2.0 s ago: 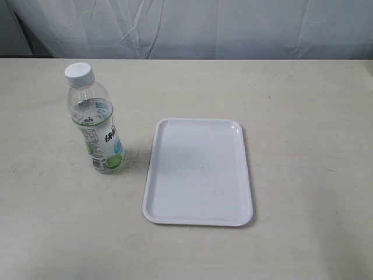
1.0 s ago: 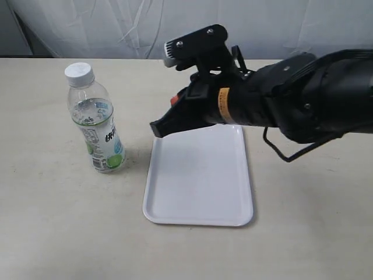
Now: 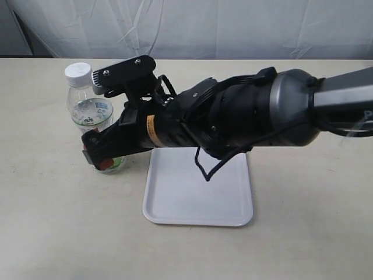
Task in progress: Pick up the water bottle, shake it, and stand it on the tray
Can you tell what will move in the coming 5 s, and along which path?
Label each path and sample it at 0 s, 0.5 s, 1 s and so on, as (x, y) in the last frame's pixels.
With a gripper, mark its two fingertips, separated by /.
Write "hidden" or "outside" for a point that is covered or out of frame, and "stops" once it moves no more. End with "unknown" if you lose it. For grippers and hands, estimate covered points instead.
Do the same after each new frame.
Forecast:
clear water bottle with white cap: (96, 121) (96, 121) (95, 120) (128, 106) (160, 92) (188, 79) (197, 70) (185, 47) (186, 63) (193, 90) (204, 79)
robot's right gripper: (86, 147)/(138, 117) (66, 133)/(118, 104) (73, 128)/(106, 110) (50, 119)/(88, 100) (145, 90)/(186, 68) (193, 75)/(235, 63) (165, 56)/(211, 39) (173, 102)/(215, 79) (176, 85)/(219, 58) (175, 111)/(214, 87) (191, 73)/(232, 61)

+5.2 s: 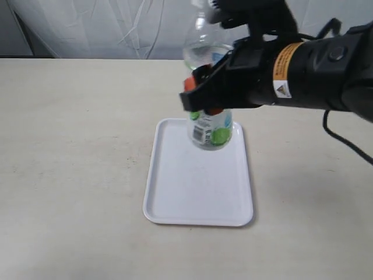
clear water bottle with white cap: (209, 75) (216, 97) (200, 121) (197, 124) (199, 125) stops
robot's right gripper: (189, 86)/(227, 69) (188, 96)/(220, 83) (182, 130)/(210, 115) (181, 134)/(207, 119) (185, 149)/(223, 130) (195, 173)/(219, 158) (242, 179)/(243, 179) (314, 196)/(315, 196) outside outside outside

